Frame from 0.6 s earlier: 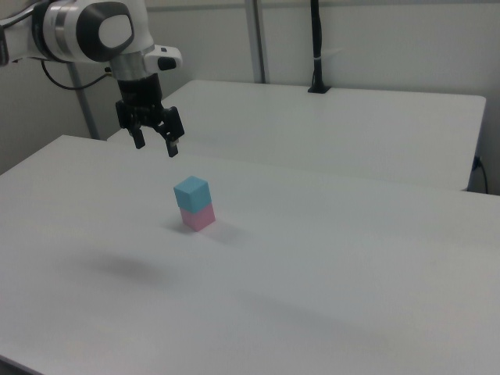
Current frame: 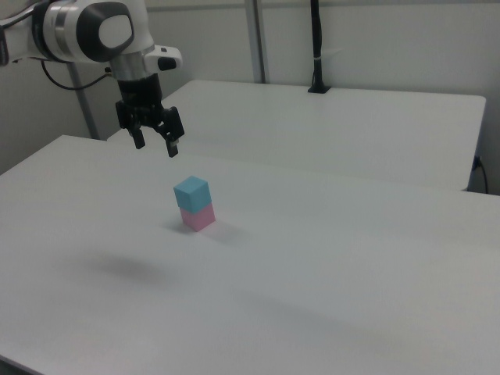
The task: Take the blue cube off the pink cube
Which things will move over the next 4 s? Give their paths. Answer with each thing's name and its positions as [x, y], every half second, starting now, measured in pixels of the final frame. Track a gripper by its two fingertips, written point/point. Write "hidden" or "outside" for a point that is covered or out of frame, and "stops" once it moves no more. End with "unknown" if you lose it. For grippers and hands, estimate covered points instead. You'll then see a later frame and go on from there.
blue cube: [192, 195] [192, 195] [192, 195] [193, 194] [193, 193] [194, 192] [197, 191] [213, 186] [223, 183]
gripper: [174, 155]/[144, 148] [182, 161]/[155, 152] [185, 191]/[163, 181] [191, 197]/[174, 188] [194, 192]/[173, 182] [195, 191]/[174, 181] [203, 195]/[181, 185] [206, 198]/[192, 192] [249, 204]/[233, 199]

